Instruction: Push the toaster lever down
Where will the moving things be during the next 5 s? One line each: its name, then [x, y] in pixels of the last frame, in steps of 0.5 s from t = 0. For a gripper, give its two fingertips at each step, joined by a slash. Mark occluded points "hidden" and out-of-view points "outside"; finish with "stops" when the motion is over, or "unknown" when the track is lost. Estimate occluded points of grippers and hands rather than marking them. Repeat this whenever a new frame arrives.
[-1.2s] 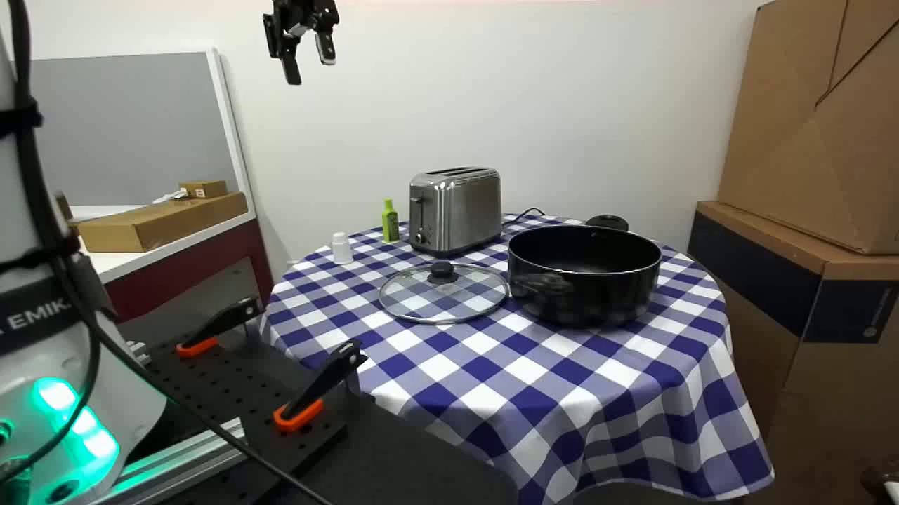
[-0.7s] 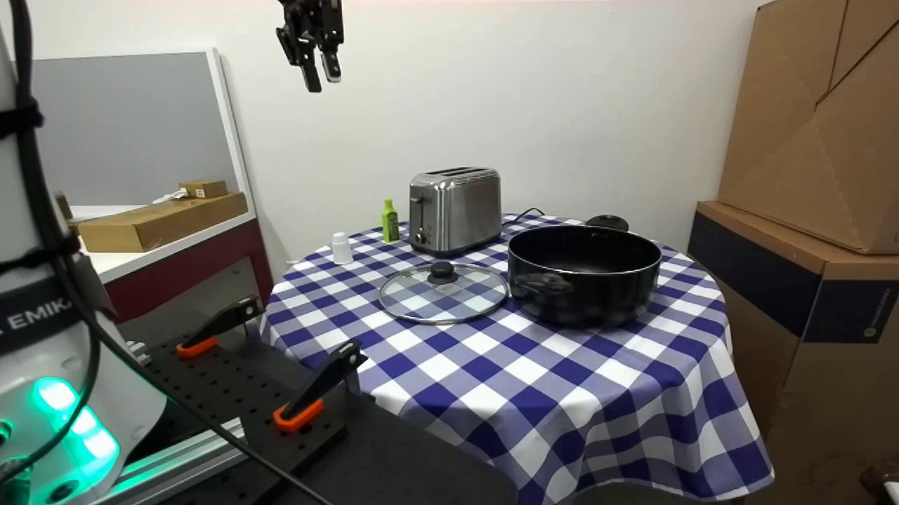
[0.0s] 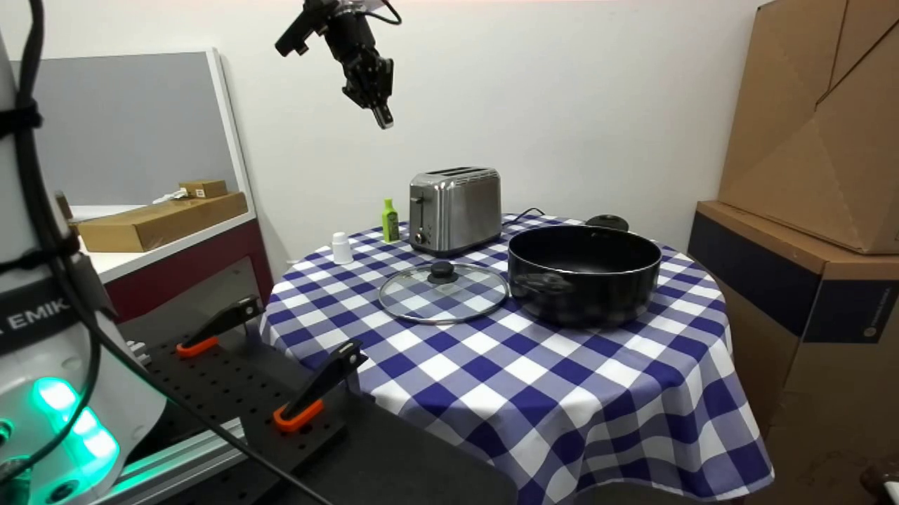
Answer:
black toaster lever: [416, 199] [416, 199] [416, 199] [416, 202] [417, 205] [418, 213] [419, 229] stops
gripper: [390, 127]/[390, 127] [407, 154]/[407, 154] [413, 168]/[413, 168] [418, 181]/[417, 181] [419, 196]/[418, 197] [421, 209]/[420, 209] [420, 223]/[420, 223] [415, 224]/[415, 224] [378, 209]/[375, 209] [342, 175]/[327, 175] [360, 148]/[336, 154]

